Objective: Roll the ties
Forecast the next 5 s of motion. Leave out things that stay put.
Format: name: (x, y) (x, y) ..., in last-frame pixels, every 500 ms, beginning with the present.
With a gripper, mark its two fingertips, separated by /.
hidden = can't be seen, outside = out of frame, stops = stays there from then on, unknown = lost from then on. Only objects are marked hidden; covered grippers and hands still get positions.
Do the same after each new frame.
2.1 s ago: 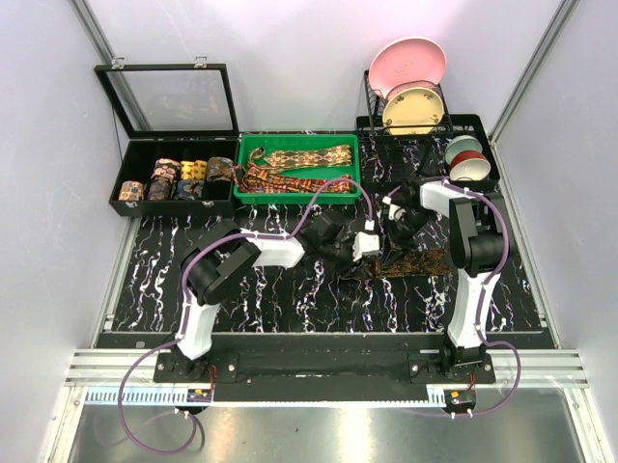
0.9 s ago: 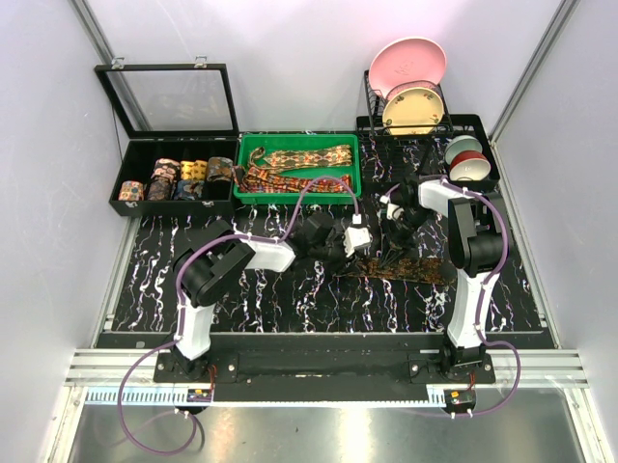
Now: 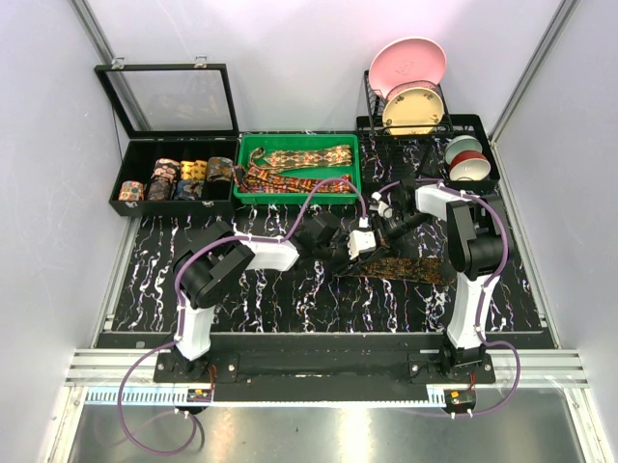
left gripper: (357, 270)/(362, 264) (354, 278)/(366, 261) (360, 280)/(365, 261) (367, 278)/(370, 265) (371, 275)/(373, 267) (368, 274)/(373, 267) (370, 272)/(375, 266) (371, 271)/(377, 265) (370, 272)/(376, 266) (367, 275)/(376, 267) (365, 278)/(376, 268)
right gripper: (359, 260)/(363, 264) (368, 263)/(372, 267) (372, 265)/(376, 269) (372, 265)/(376, 269) (372, 265)/(376, 269) (372, 265)/(376, 269) (381, 255)/(387, 261) (382, 246)/(390, 256) (380, 251)/(388, 259) (380, 257)/(387, 263) (381, 263)/(386, 268)

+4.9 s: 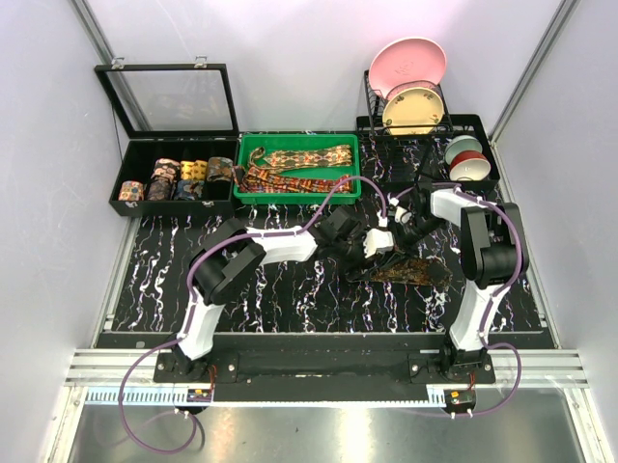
dark brown patterned tie: (402, 270) (399, 272) (394, 264) (389, 258) (385, 258) (385, 258) (385, 259) (385, 261) (384, 262) (383, 266) (382, 270)
left gripper: (365, 278)/(376, 268) (368, 276)/(376, 268) (367, 270)/(373, 263) (362, 266)/(368, 258) (357, 268)/(365, 258) (358, 269)/(367, 260) (360, 270)/(368, 261) (359, 270)/(368, 261) (358, 269)/(367, 261) (361, 277)/(370, 263) (364, 281)/(371, 266)
right gripper: (380, 262)/(386, 267) (382, 268)/(388, 271) (385, 261)/(390, 264) (386, 262)/(391, 265) (385, 263)/(389, 266) (384, 263)/(389, 266) (381, 261)/(386, 265) (374, 258)/(379, 262) (368, 254)/(373, 259) (369, 261)/(374, 265) (372, 266)/(376, 270)

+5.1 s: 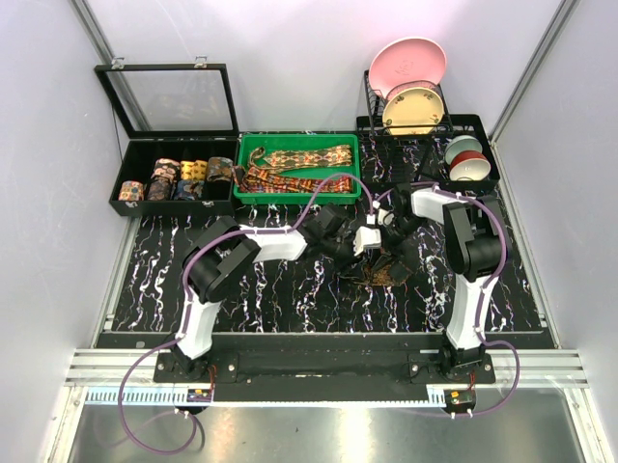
right gripper: (372, 266)/(377, 270) (381, 256)/(389, 261) (376, 266)/(382, 270) (376, 268)/(381, 271) (377, 267)/(381, 271) (379, 255)/(386, 261) (376, 247)/(383, 254) (372, 254)/(378, 260) (371, 264)/(376, 268) (375, 263)/(380, 267) (381, 257)/(388, 263)

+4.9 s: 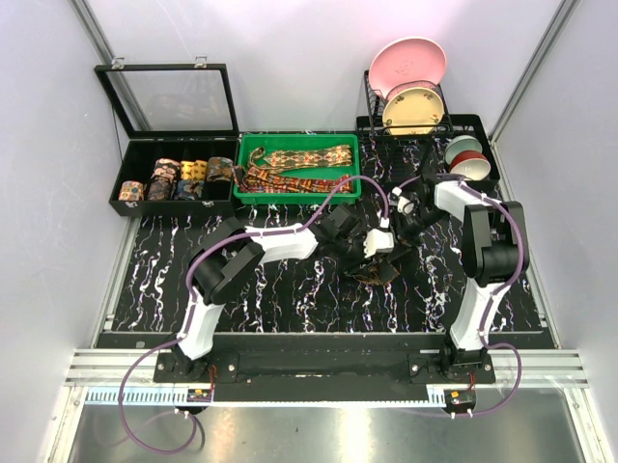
dark brown patterned tie: (375, 268) (373, 269) (370, 270) (367, 271) (366, 271) (365, 270) (365, 270) (362, 265) (358, 257) stops
left gripper: (365, 274)/(372, 267) (364, 276)/(372, 268) (363, 276)/(371, 268) (362, 276)/(370, 268) (361, 275)/(368, 268) (360, 274)/(367, 267) (360, 274)/(367, 267) (357, 270)/(363, 263) (354, 265)/(358, 258) stops
right gripper: (382, 257)/(389, 262) (375, 260)/(381, 265) (373, 266)/(379, 271) (377, 268)/(385, 278) (378, 265)/(389, 280) (375, 263)/(388, 281) (369, 261)/(380, 279) (377, 253)/(383, 268) (378, 262)/(382, 269) (369, 259)/(372, 265) (367, 258)/(370, 264)

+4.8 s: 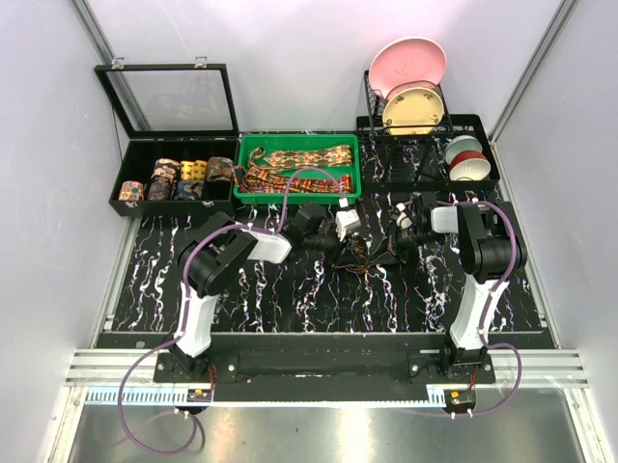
dark brown patterned tie: (357, 256) (356, 257) (356, 258) (355, 258) (355, 258) (355, 258) (355, 258) (355, 256) (355, 255) (358, 242) (350, 204)
left gripper: (352, 266)/(356, 259) (353, 267)/(357, 261) (353, 269)/(357, 262) (353, 269)/(357, 262) (353, 269)/(357, 262) (353, 269)/(357, 262) (353, 269)/(357, 262) (352, 278)/(356, 256) (339, 271)/(348, 246) (306, 256)/(320, 239) (292, 213)/(292, 197)
right gripper: (367, 258)/(370, 264) (366, 257)/(369, 264) (365, 255)/(369, 263) (367, 245)/(374, 266) (360, 245)/(366, 266) (356, 248)/(362, 269) (358, 255)/(360, 262) (358, 256)/(360, 261) (359, 253)/(361, 259) (363, 241)/(365, 247) (358, 208)/(360, 212)

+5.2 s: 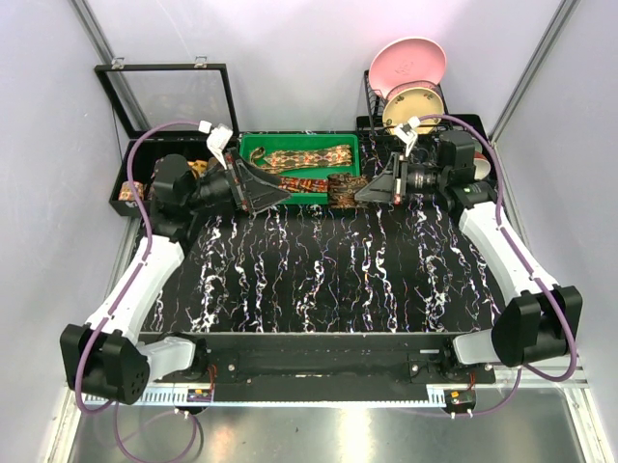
dark brown patterned tie: (347, 190) (331, 191) (317, 192) (314, 192) (311, 192) (309, 192) (307, 193) (292, 194) (224, 178) (202, 179) (203, 188)
left gripper: (291, 196)/(284, 180) (300, 199)/(291, 185) (308, 202)/(298, 189) (311, 202)/(302, 191) (313, 200)/(308, 194) (312, 200)/(308, 195) (311, 200)/(308, 196) (298, 201)/(295, 197) (229, 180)/(228, 174) (207, 177)/(206, 171) (204, 186)/(203, 180)
right gripper: (354, 195)/(356, 199) (340, 196)/(341, 200) (326, 197)/(328, 201) (321, 197)/(323, 201) (319, 197)/(321, 201) (317, 197)/(320, 202) (316, 198)/(319, 202) (321, 191)/(326, 196) (341, 185)/(346, 191) (346, 191)/(350, 196) (346, 193)/(351, 198)

